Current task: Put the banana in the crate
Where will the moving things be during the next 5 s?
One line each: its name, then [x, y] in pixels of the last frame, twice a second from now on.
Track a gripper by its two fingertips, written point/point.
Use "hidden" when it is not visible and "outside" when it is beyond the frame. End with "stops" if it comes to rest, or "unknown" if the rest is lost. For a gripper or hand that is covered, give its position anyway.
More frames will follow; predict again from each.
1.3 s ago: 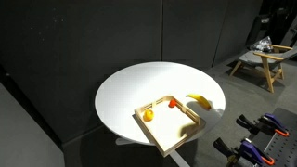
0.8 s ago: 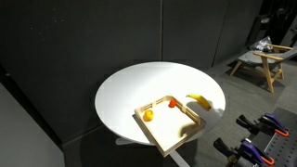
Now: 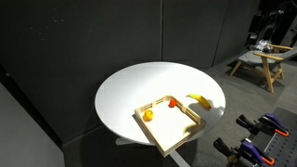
gripper: [267, 41]/[254, 45] [261, 48]/[247, 52] [249, 55]/[236, 60] [240, 62]/[228, 67] [232, 68]/[222, 73] [232, 68]/[221, 74] [232, 72]/[221, 77] [226, 78]/[216, 83] [221, 84]/[211, 89] [215, 88]/[206, 93] [211, 91]/[202, 97]

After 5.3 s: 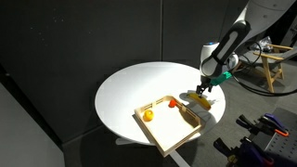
yellow banana: [200, 100] [201, 99] [202, 98] [204, 96] [206, 90] [203, 89] [199, 90] [195, 93] [192, 95] [190, 95] [189, 95]
gripper: [209, 92]/[201, 97] [208, 93]/[200, 99] [207, 96]/[201, 100] [208, 96]/[205, 98] [210, 89]/[206, 92] [208, 85]/[205, 88] [203, 87]/[200, 90] [198, 92]/[194, 95] [197, 93]/[192, 96] stops

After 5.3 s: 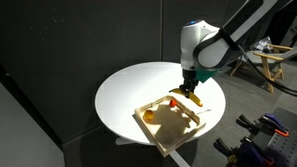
yellow banana: [188, 95] [188, 98] [182, 101] [178, 104] [178, 108] [178, 111] [180, 112] [179, 109] [179, 114] [181, 119] [181, 119]
gripper: [192, 94]/[188, 97] [192, 96]/[188, 100] [188, 98]/[183, 102] [182, 103]/[178, 107] [181, 107]/[177, 110] [182, 110]/[178, 114] [183, 110]/[179, 114] [183, 107]/[179, 111] [184, 108]/[179, 112] [185, 104]/[176, 112] [185, 97]/[176, 105]

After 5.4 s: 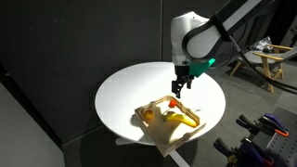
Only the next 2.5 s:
gripper: [189, 89]/[179, 97] [198, 80]/[186, 88] [210, 71]/[197, 77] [224, 68]/[210, 74] [232, 65]/[221, 72] [233, 65]/[223, 72]

